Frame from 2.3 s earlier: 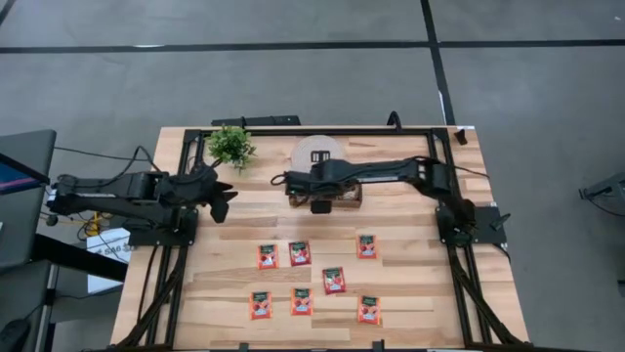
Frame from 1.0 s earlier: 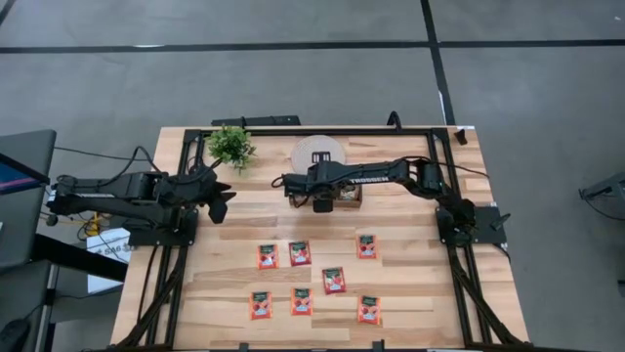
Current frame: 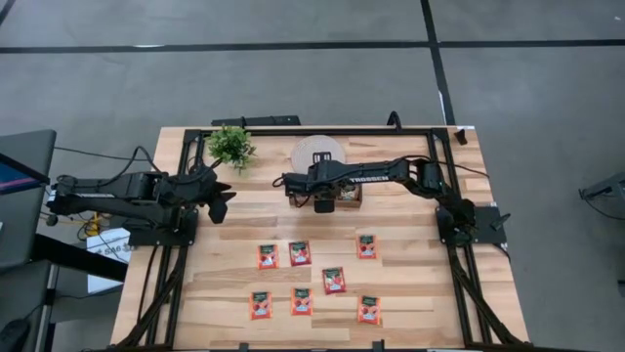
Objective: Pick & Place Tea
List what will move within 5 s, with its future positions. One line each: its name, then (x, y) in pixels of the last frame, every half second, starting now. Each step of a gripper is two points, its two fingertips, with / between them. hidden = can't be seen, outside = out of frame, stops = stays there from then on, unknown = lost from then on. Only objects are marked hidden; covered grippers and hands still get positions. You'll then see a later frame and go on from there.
robot's left gripper: (232, 187)/(236, 193) (232, 187)/(236, 193) (232, 188)/(236, 195) (235, 195)/(239, 201) stops
robot's right gripper: (323, 181)/(323, 177) (325, 177)/(325, 173) (331, 182)/(331, 177) (340, 239)/(339, 234) (341, 265)/(340, 260) (338, 276)/(337, 271) (338, 273)/(337, 268) (339, 273)/(339, 271) (340, 270)/(340, 268) stops

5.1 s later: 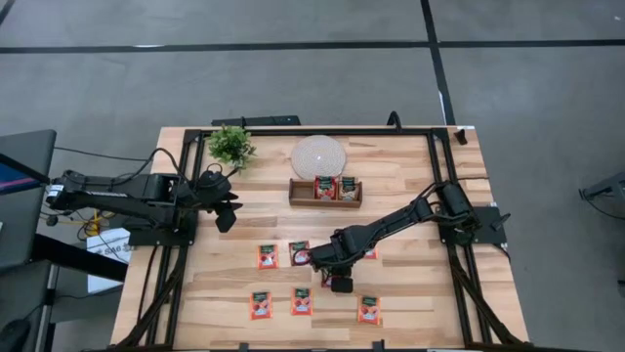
red tea bag: (331, 276) (328, 259) (325, 242) (323, 224) (325, 204) (326, 184) (326, 181) (326, 181) (326, 183) stops
robot's right gripper: (340, 270)/(340, 264) (340, 264)/(340, 263) (341, 249)/(341, 249) (327, 213)/(327, 213) (328, 186)/(328, 186) (326, 180)/(326, 180) (327, 182)/(327, 182) (327, 182)/(327, 182) stops

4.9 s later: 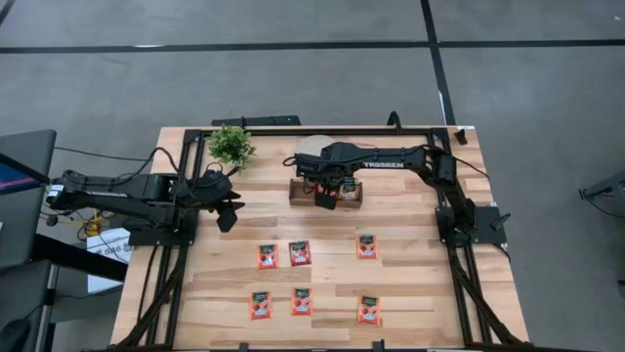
robot's left gripper: (242, 196)/(245, 203) (242, 196)/(245, 203) (242, 196)/(245, 203) (246, 200)/(249, 207) (277, 215)/(278, 223) (299, 233)/(301, 241) (297, 239)/(299, 247) (294, 239)/(296, 247) stops
robot's right gripper: (331, 184)/(331, 184) (331, 185)/(331, 185) (332, 187)/(333, 181) (351, 188)/(352, 182) (376, 209)/(378, 204) (379, 224)/(381, 219) stops

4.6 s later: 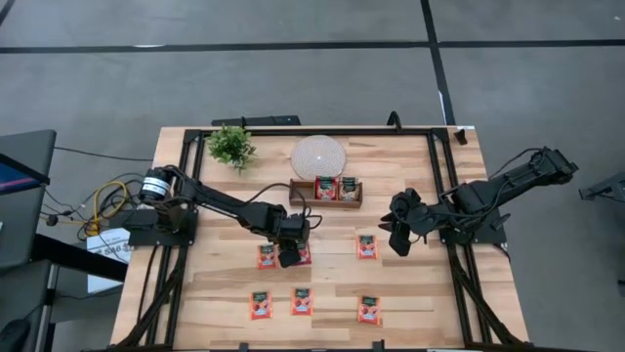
red tea bag: (300, 253) (300, 250) (300, 250) (299, 246) (299, 250) (304, 239) (309, 227) (323, 199) (323, 195) (327, 194) (333, 195)
robot's left gripper: (290, 236)/(293, 244) (290, 238)/(292, 246) (288, 240)/(290, 247) (289, 243)/(289, 243) (291, 241)/(291, 241) (293, 238)/(293, 238) (299, 224)/(299, 224) (315, 197)/(315, 197) (313, 194)/(313, 194) (316, 190)/(316, 190) (322, 192)/(322, 192)
robot's right gripper: (379, 226)/(381, 221) (379, 225)/(380, 220) (378, 225)/(380, 220) (378, 225)/(380, 220) (378, 225)/(380, 220) (378, 225)/(380, 220) (364, 213)/(366, 207) (343, 203)/(344, 198) (338, 194)/(341, 184) (337, 190)/(339, 181) (336, 189)/(338, 180)

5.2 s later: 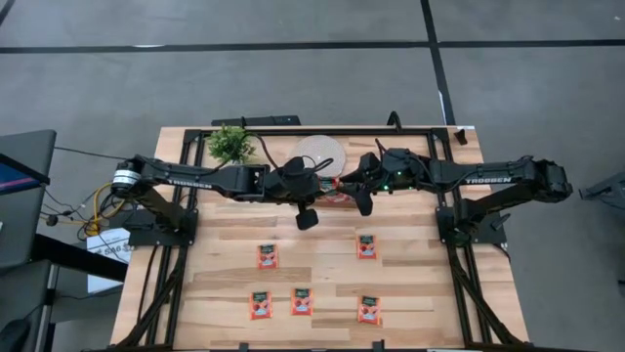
red tea bag: (335, 196) (336, 196) (339, 196) (339, 197) (339, 195) (336, 183) (328, 182) (324, 183) stops
robot's left gripper: (325, 193)/(325, 193) (325, 193)/(325, 193) (325, 191)/(325, 191) (325, 190)/(325, 190) (323, 186)/(325, 193) (284, 177)/(288, 186) (266, 187)/(271, 195) (251, 186)/(256, 193) stops
robot's right gripper: (337, 189)/(339, 181) (338, 186)/(339, 180) (338, 188)/(338, 188) (338, 189)/(338, 189) (338, 187)/(338, 187) (339, 176)/(339, 176) (328, 179)/(328, 179) stops

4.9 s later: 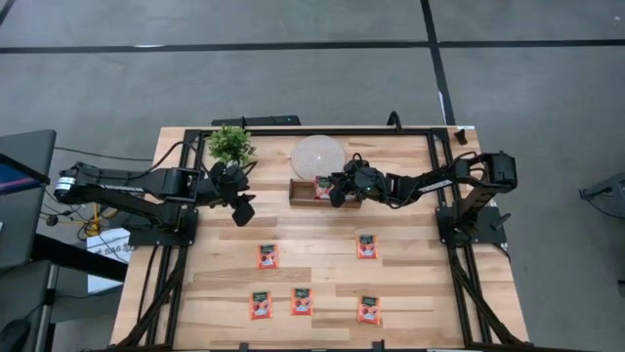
orange tea bag: (366, 246) (366, 246) (366, 246) (366, 246) (366, 246) (366, 246) (366, 246) (366, 244) (366, 243) (357, 238) (334, 228)
robot's left gripper: (251, 188)/(255, 195) (251, 188)/(255, 195) (251, 191)/(256, 199) (253, 191)/(257, 199) (253, 193)/(257, 201) (253, 193)/(257, 201) (253, 193)/(257, 201) (253, 193)/(257, 201) (253, 193)/(257, 201) (257, 194)/(261, 202) (271, 202)/(273, 209)
robot's right gripper: (328, 177)/(331, 175) (325, 178)/(327, 175) (352, 202)/(353, 199) (373, 229)/(374, 226) (377, 237)/(378, 231) (374, 245)/(375, 237) (373, 241)/(374, 234) (374, 240)/(376, 233) (375, 239)/(375, 237) (374, 237)/(374, 237) (350, 230)/(350, 230)

